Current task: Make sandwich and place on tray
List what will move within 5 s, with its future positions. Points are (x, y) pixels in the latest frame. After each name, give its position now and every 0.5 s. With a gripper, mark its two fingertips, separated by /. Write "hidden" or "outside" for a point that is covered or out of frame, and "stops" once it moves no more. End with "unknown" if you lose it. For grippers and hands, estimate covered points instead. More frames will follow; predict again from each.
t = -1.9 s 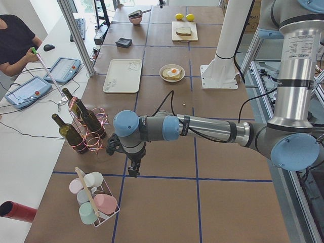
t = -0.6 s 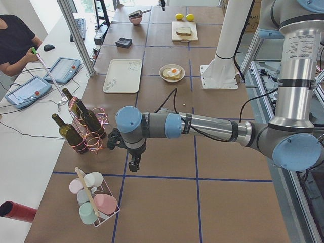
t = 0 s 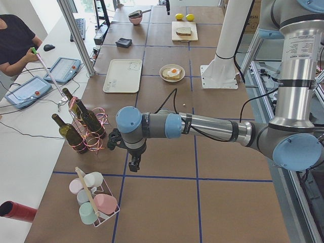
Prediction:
plain bread slice: (183, 31) (183, 31) (183, 31) (183, 31) (183, 31) (183, 31) (183, 31) (184, 32) (180, 35) (175, 40) (172, 47)
robot's left gripper: (137, 168)/(143, 150) (137, 168)/(143, 150) (137, 166)/(143, 148) (137, 164)/(143, 146) (137, 164)/(143, 146) (137, 164)/(143, 146) (137, 162)/(143, 145) stops
robot's right gripper: (170, 16)/(169, 13) (177, 23)/(177, 19) (180, 27)/(179, 23) (181, 29)/(180, 27) (182, 31)/(182, 29) (182, 31)/(182, 30) (182, 31)/(182, 31) (183, 30)/(183, 30) (183, 28)/(183, 28) (175, 32)/(175, 32) (171, 46)/(171, 46)

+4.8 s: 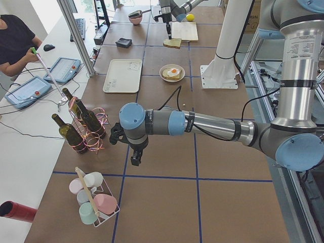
plain bread slice: (172, 43) (173, 56) (174, 68) (174, 69) (173, 69) (173, 69) (172, 70) (172, 70) (172, 70) hidden hidden
robot's left gripper: (139, 162)/(145, 144) (139, 160)/(145, 142) (139, 160)/(145, 142) (139, 159)/(145, 142) (139, 159)/(145, 142) (139, 159)/(145, 142) (139, 158)/(145, 141) (141, 140)/(147, 124) (151, 112)/(154, 98) (163, 89)/(163, 79) (170, 84)/(169, 77)
robot's right gripper: (171, 41)/(171, 41) (172, 58)/(172, 57) (172, 64)/(172, 64) (171, 65)/(171, 65) (171, 65)/(171, 65) (170, 66)/(170, 66) (170, 67)/(170, 65) (166, 60)/(167, 59) (156, 44)/(159, 43) (155, 40)/(158, 39) (156, 40)/(158, 39)

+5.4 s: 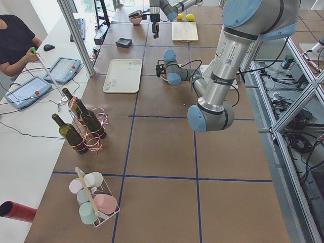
plain bread slice: (172, 70) (172, 70) (172, 70) (169, 69) (153, 66) (138, 62) (131, 63) (127, 66) (123, 69) stops
round white plate: (172, 73) (172, 73) (172, 73) (169, 73) (154, 69) (139, 65) (133, 66) (129, 69) (125, 72) stops
bread slice with fried egg: (172, 73) (172, 73) (172, 73) (168, 73) (154, 69) (139, 65) (132, 66) (128, 69) (124, 72) stops
robot's left gripper: (172, 84)/(172, 79) (173, 83)/(173, 80) (172, 83)/(172, 81) (172, 82)/(172, 81) (166, 76)/(166, 76) (149, 72)/(149, 72) (135, 77)/(135, 76) (133, 79)/(133, 79) (133, 78)/(133, 78) (135, 79)/(133, 75) (140, 87)/(138, 83)
robot's right gripper: (156, 40)/(158, 39) (156, 40)/(158, 39) (156, 40)/(158, 39) (156, 40)/(158, 39) (156, 39)/(158, 38) (156, 37)/(158, 36) (157, 36)/(159, 35) (157, 36)/(159, 35) (157, 36)/(159, 35) (157, 36)/(159, 35) (155, 33)/(157, 32)

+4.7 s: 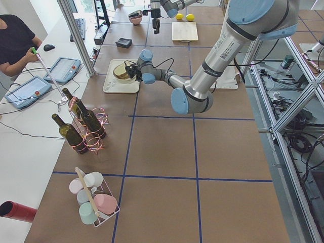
robot's left gripper: (136, 81)/(134, 77) (142, 94)/(141, 89) (137, 130)/(138, 124) (128, 167)/(132, 161) (136, 170)/(140, 157) (141, 170)/(146, 152) (140, 170)/(145, 152) (147, 174)/(151, 156) stops
robot's right gripper: (156, 36)/(159, 35) (154, 31)/(156, 30) (150, 20)/(150, 18) (152, 11)/(151, 7) (155, 10)/(154, 7) (155, 10)/(154, 7) (155, 10)/(153, 6) (155, 10)/(154, 6) (158, 11)/(157, 7) (162, 11)/(160, 7) (163, 10)/(162, 7)

